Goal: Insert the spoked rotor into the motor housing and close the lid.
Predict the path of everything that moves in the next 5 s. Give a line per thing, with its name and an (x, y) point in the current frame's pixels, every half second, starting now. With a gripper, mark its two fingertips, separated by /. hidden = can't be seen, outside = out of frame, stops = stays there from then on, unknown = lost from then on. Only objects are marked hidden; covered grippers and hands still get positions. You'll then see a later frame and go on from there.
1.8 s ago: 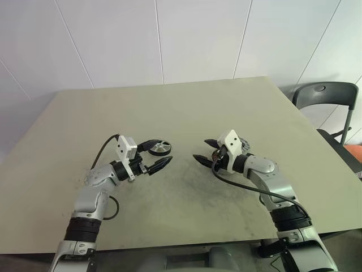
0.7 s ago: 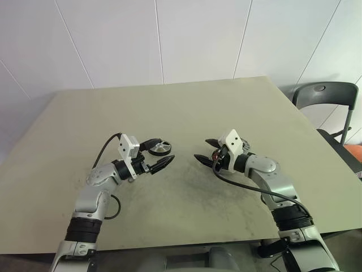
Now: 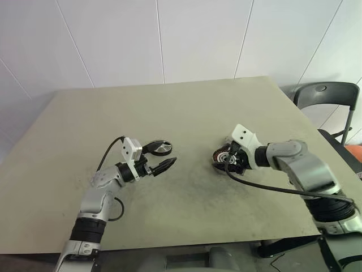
motor housing with copper coils: (227, 159) (229, 160) (229, 160) (229, 161) (230, 162) (231, 162) (232, 163) (233, 163) (232, 165) (215, 169) (202, 172)
round gray motor lid: (238, 144) (240, 145) (241, 145) (240, 145) (240, 145) hidden hidden hidden hidden (199, 150) (197, 150)
left gripper: (165, 142)/(177, 158) (164, 144)/(177, 160) (165, 145)/(178, 161) (165, 146)/(178, 161) (165, 146)/(178, 161) (165, 146)/(178, 161) (166, 147)/(179, 162) (166, 147)/(179, 162) (166, 147)/(180, 161) (161, 145)/(175, 160) (151, 146)/(166, 161)
right gripper: (221, 147)/(212, 164) (222, 152)/(216, 170) (227, 157)/(222, 176) (228, 158)/(223, 178) (228, 158)/(223, 178) (230, 159)/(225, 178) (232, 160)/(227, 179) (232, 162)/(228, 176) (231, 167)/(227, 176) (217, 171)/(214, 181) (201, 161)/(198, 175)

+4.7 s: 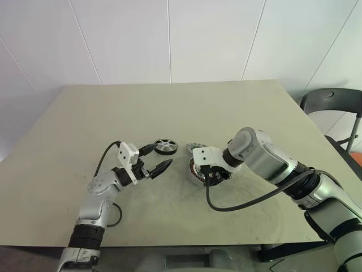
motor housing with copper coils: (204, 171) (201, 172) (199, 174) (198, 174) (196, 174) stops
round gray motor lid: (199, 150) (195, 151) (192, 152) (190, 152) (188, 152) stops
small metal bearing ring: hidden hidden hidden (136, 177) (134, 177) (134, 177) (130, 171) (139, 174) (159, 163) (177, 159) (186, 162)
left gripper: (158, 143)/(173, 159) (146, 148)/(162, 162) (133, 153)/(151, 165) (122, 158)/(141, 166) (125, 165)/(142, 174) (129, 167)/(144, 176) (129, 168)/(134, 171) (139, 171)/(143, 175) (159, 160)/(163, 164) (177, 156)/(180, 160) (186, 159)/(189, 163)
right gripper: (207, 173)/(205, 184) (198, 153)/(193, 169) (188, 133)/(182, 154) (182, 124)/(174, 145) (181, 125)/(171, 145) (182, 124)/(170, 144) (182, 121)/(170, 141) (184, 118)/(170, 137) (206, 138)/(195, 157) (209, 145)/(198, 164) (211, 147)/(199, 166)

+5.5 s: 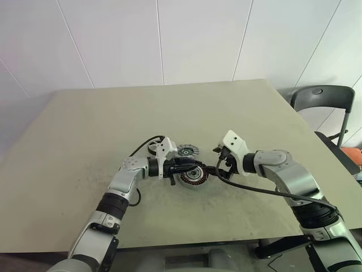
small metal bearing ring: (195, 164) (195, 166) (195, 168) stops
left gripper: (195, 162)/(197, 165) (196, 163)/(198, 168) (196, 161)/(199, 168) (193, 148)/(200, 157) (192, 159)/(196, 162) (190, 163)/(192, 165) (192, 164)/(195, 167) (192, 169)/(194, 171) (194, 170)/(196, 172) (195, 171)/(197, 173) (194, 164)/(196, 167)
right gripper: (213, 150)/(200, 168) (213, 149)/(200, 167) (213, 148)/(200, 166) (212, 148)/(200, 165) (225, 142)/(213, 160) (223, 142)/(212, 159) stops

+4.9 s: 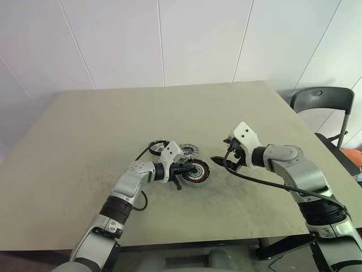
left gripper: (193, 165)/(196, 167) (194, 162)/(197, 164) (197, 167)/(199, 170) (200, 164)/(202, 166) (198, 167)/(200, 169) (200, 171)/(203, 173) (201, 154)/(204, 156) (173, 148)/(175, 150) (168, 148)/(170, 150) (163, 147)/(165, 151) (163, 145)/(163, 151)
right gripper: (223, 141)/(210, 158) (222, 141)/(209, 158) (222, 142)/(209, 159) (222, 143)/(209, 159) (222, 143)/(209, 160) (222, 145)/(209, 162) (219, 145)/(206, 162) (210, 145)/(198, 163) (209, 146)/(197, 164) stops

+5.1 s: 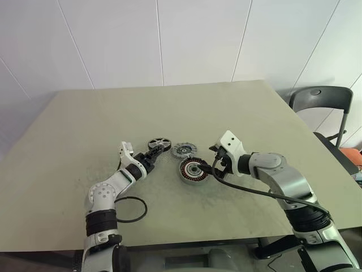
spoked rotor: (159, 145) (160, 144) (161, 143) (165, 138) (180, 148) (187, 157) (191, 160) (195, 162) (196, 163) stops
left gripper: (163, 145)/(162, 151) (162, 140)/(159, 148) (159, 142)/(159, 147) (162, 138)/(162, 142) (176, 149)/(174, 154) (182, 157)/(181, 162) (187, 159)/(186, 165) (191, 161)/(188, 167) (192, 162)/(189, 167) (195, 162)/(192, 168) (195, 162)/(192, 168)
right gripper: (209, 148)/(197, 165) (209, 148)/(197, 165) (210, 148)/(198, 165) (212, 148)/(200, 166) (217, 154)/(206, 172) (219, 153)/(208, 171) (219, 153)/(208, 171) (220, 153)/(209, 171) (225, 155)/(212, 172) stops

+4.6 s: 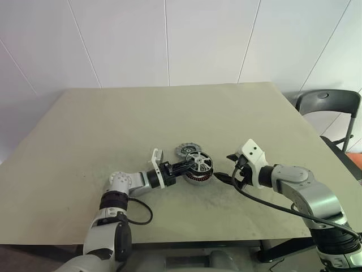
motor housing with copper coils: (198, 172) (197, 171) (197, 171) (196, 171) (195, 171) (194, 171) (193, 172) stops
spoked rotor: (199, 163) (197, 165) (195, 166) (195, 167) (195, 166) (195, 165) (194, 168) (193, 169) stops
left gripper: (195, 162)/(192, 168) (195, 162)/(192, 168) (196, 163)/(192, 168) (196, 166)/(192, 169) (196, 169)/(191, 168) (199, 163)/(194, 166) (197, 169)/(192, 171) (189, 155)/(190, 161) (180, 141)/(189, 152) (166, 154)/(169, 158) (164, 152)/(166, 154)
right gripper: (226, 157)/(213, 173) (225, 157)/(212, 173) (225, 156)/(211, 173) (223, 158)/(210, 174) (221, 158)/(208, 174) (220, 157)/(207, 174) (218, 158)/(206, 175) (213, 152)/(201, 169) (208, 146)/(195, 163) (193, 146)/(182, 164) (195, 162)/(191, 169)

